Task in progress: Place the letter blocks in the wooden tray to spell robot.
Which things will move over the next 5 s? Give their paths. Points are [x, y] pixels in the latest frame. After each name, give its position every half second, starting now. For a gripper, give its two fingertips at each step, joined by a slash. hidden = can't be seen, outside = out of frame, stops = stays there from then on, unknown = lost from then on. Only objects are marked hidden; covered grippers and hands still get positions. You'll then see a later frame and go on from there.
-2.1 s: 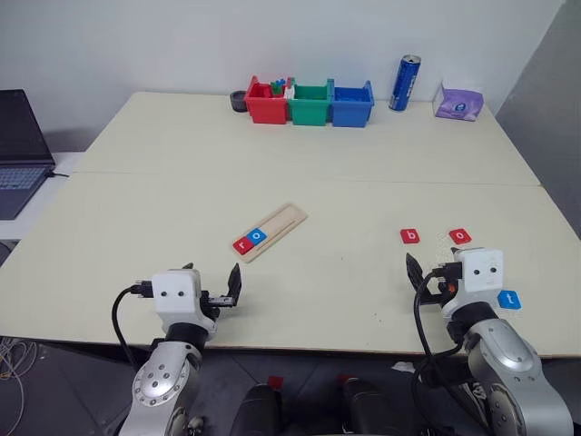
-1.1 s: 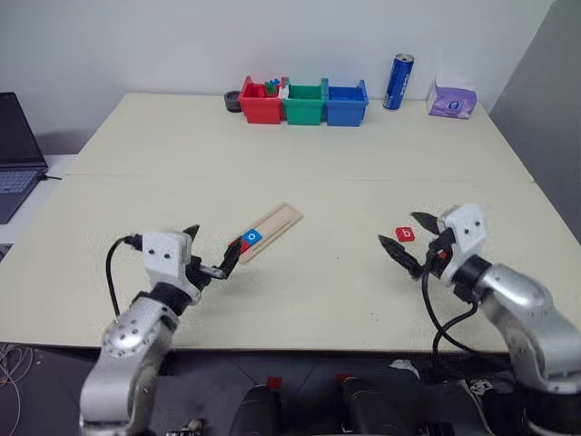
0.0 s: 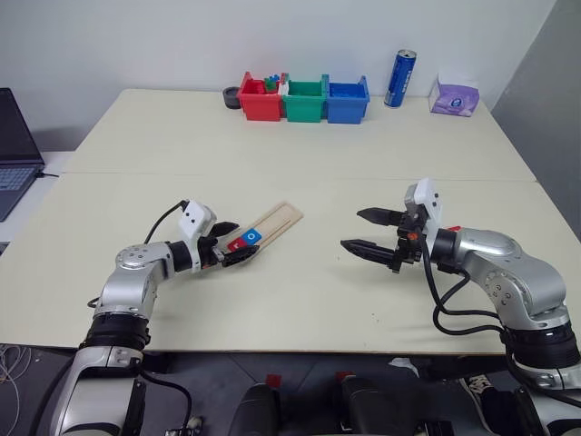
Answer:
wooden tray: [264, 233] [265, 231] [277, 241] [299, 263] [313, 271] [316, 265] stops
red letter r block: [238, 246] [239, 245] [249, 251] [268, 265] [278, 267] [282, 262] stops
blue letter o block: [251, 237] [254, 236] [266, 243] [287, 262] [299, 268] [303, 263] stops
red letter b block: hidden hidden hidden [408, 234] [408, 234] [408, 234] [408, 234] [408, 234] [408, 234] [410, 235] [399, 266]
left gripper: [240, 225]/[261, 245] [243, 230]/[261, 250] [254, 237]/[269, 260] [277, 250]/[284, 281] [291, 253]/[291, 287] [294, 249]/[294, 283] [296, 244]/[301, 280] [300, 238]/[313, 274] [304, 233]/[326, 269] [303, 229]/[326, 264] [301, 242]/[322, 278]
right gripper: [356, 213]/[340, 242] [355, 212]/[338, 240] [357, 215]/[341, 243] [365, 221]/[349, 251] [370, 224]/[353, 254] [370, 224]/[352, 255] [383, 227]/[361, 252] [405, 232]/[375, 246] [427, 236]/[389, 240] [420, 238]/[402, 241] [408, 263]/[392, 273]

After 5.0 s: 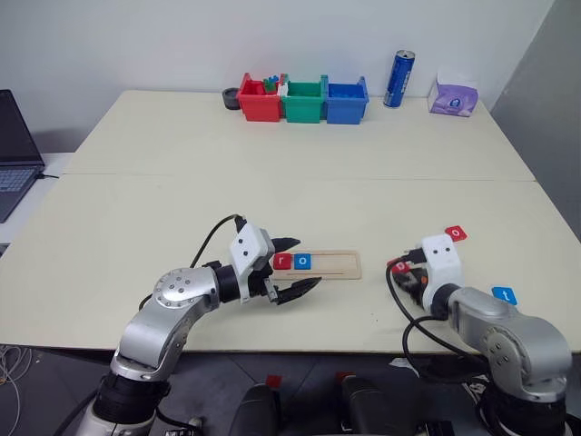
red letter b block: [399, 266] [385, 282] [386, 282] [386, 282] [386, 282] [386, 279] [386, 275] [385, 273] [384, 274] [384, 273] [373, 268]
left gripper: [301, 242]/[322, 278] [302, 245]/[323, 282] [307, 247]/[327, 286] [307, 251]/[323, 294] [306, 262]/[319, 308] [299, 256]/[312, 301] [292, 250]/[306, 294] [292, 247]/[304, 290] [292, 251]/[304, 294] [290, 253]/[302, 297] [280, 252]/[292, 295]
right gripper: [408, 263]/[392, 273] [399, 267]/[367, 293] [397, 249]/[383, 284] [377, 256]/[377, 295] [373, 270]/[376, 295] [375, 267]/[374, 289] [378, 264]/[372, 282] [382, 260]/[375, 283] [387, 258]/[380, 291] [379, 257]/[376, 288] [369, 259]/[366, 277]

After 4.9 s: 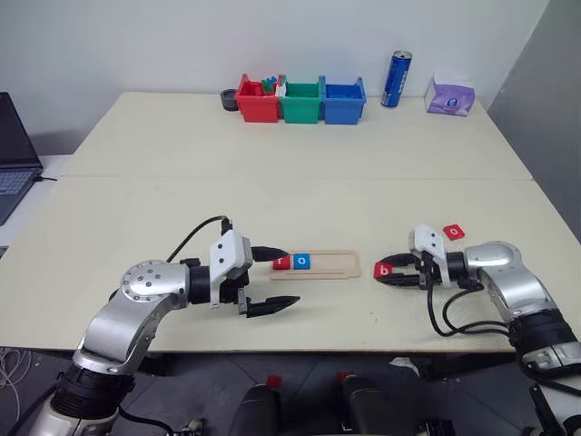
red letter b block: [383, 270] [333, 260] [327, 260] [322, 261] stops
red letter o block: [456, 233] [456, 233] [456, 233] [456, 233] [456, 233] [456, 233] [456, 232] [453, 234] [392, 268] [382, 277] [382, 277]
left gripper: [289, 253]/[300, 297] [244, 246]/[257, 286] [245, 248]/[257, 288] [246, 249]/[258, 289] [247, 246]/[260, 287] [316, 229]/[334, 270] [344, 201]/[368, 236] [338, 215]/[360, 253] [296, 266]/[310, 309] [300, 264]/[314, 309] [301, 268]/[315, 312]
right gripper: [379, 262]/[376, 279] [328, 251]/[328, 269] [322, 251]/[322, 269] [316, 252]/[316, 270] [320, 233]/[320, 267] [443, 209]/[413, 226] [471, 224]/[438, 228] [463, 231]/[443, 235] [401, 263]/[381, 270] [396, 264]/[356, 277] [385, 263]/[378, 301]

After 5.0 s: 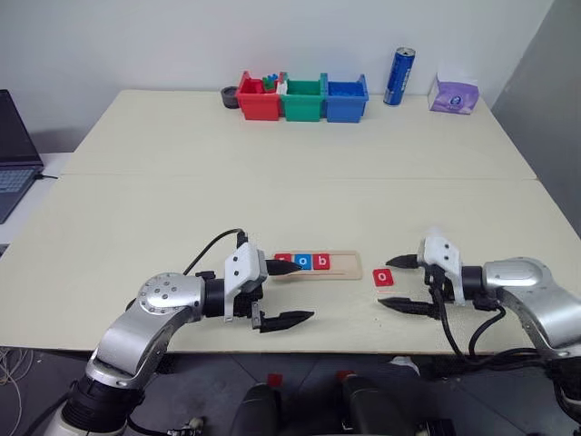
red letter o block: [382, 277] [382, 277] [379, 276] [355, 256] [342, 260] [341, 261] [341, 261] [341, 261] [341, 261] [335, 261] [330, 261]
left gripper: [301, 268]/[315, 312] [300, 267]/[311, 314] [300, 260]/[310, 306] [266, 241]/[279, 283] [261, 235]/[276, 275] stops
right gripper: [385, 263]/[378, 301] [379, 256]/[377, 292] [380, 267]/[379, 286] [356, 247]/[354, 266] [343, 251]/[341, 269] [341, 252]/[341, 269] [342, 248]/[344, 273] [351, 250]/[352, 260] [350, 257]/[350, 261] [343, 258]/[343, 260] [339, 255]/[339, 258]

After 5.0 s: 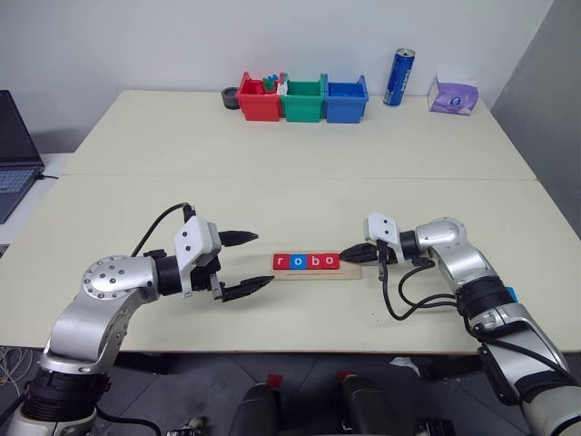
blue letter t block: [505, 296] [509, 299] [508, 298] [504, 294] [505, 294] [496, 290] [426, 257] [387, 263] stops
left gripper: [259, 236]/[275, 276] [289, 234]/[305, 276] [325, 228]/[340, 270] [361, 240]/[374, 284] [371, 244]/[381, 292] [371, 243]/[382, 291] [329, 240]/[340, 283] [304, 245]/[321, 286] [306, 240]/[323, 282] stops
right gripper: [339, 255]/[339, 258] [383, 245]/[374, 258] [445, 239]/[418, 264] [508, 272]/[470, 278] [516, 283]/[479, 291] [505, 288]/[484, 292] [436, 257]/[417, 261] [398, 263]/[378, 267] [401, 255]/[376, 264] [385, 242]/[375, 273] [382, 251]/[379, 285]

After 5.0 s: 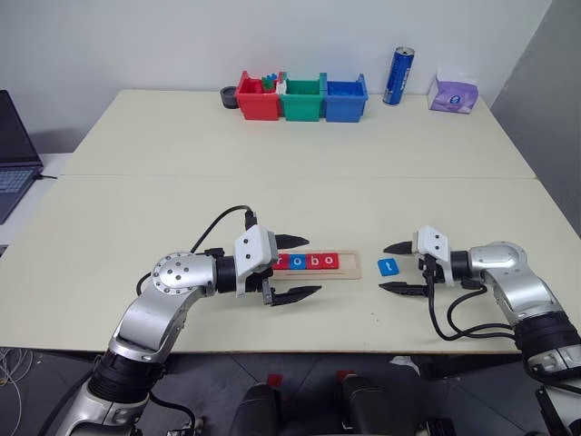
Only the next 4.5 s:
blue letter t block: [388, 267] [384, 266] [347, 253] [348, 258] stops
left gripper: [310, 242]/[322, 287] [310, 240]/[322, 285] [271, 228]/[283, 269] [274, 229]/[286, 272] [278, 230]/[288, 273] [281, 232]/[290, 275] [282, 232]/[292, 275] [283, 233]/[292, 275] [282, 233]/[292, 275] [271, 232]/[285, 271]
right gripper: [382, 251]/[379, 285] [384, 258]/[380, 276] [347, 243]/[346, 263] [348, 248]/[347, 268] [349, 249]/[348, 270] [350, 245]/[349, 276] [357, 245]/[356, 263] [360, 249]/[360, 252] [354, 255]/[354, 258] [355, 250]/[355, 258]

